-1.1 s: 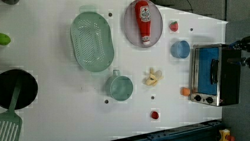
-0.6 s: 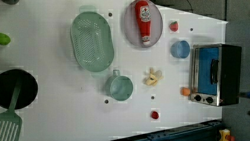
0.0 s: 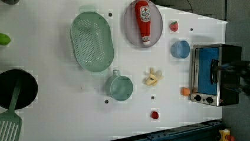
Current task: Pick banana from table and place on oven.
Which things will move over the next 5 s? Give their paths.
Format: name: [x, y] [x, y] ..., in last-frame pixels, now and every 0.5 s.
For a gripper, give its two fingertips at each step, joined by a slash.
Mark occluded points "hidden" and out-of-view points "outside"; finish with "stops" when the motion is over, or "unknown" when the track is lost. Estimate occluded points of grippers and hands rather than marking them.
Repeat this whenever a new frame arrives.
peeled toy banana: [154, 78] [154, 78] [154, 78] [154, 78] [155, 77] [168, 70] [207, 62] [238, 61] [248, 69] [244, 77] [237, 78]
black two-finger gripper: [214, 68]/[223, 86] [175, 67]/[185, 81] [163, 66]/[172, 80] [147, 73]/[156, 85] [148, 77]/[154, 83] [160, 71]/[166, 76] [198, 61]/[205, 69] [232, 60]/[237, 68] [244, 68]/[249, 76] [237, 76]/[245, 84] [230, 75]/[239, 85]

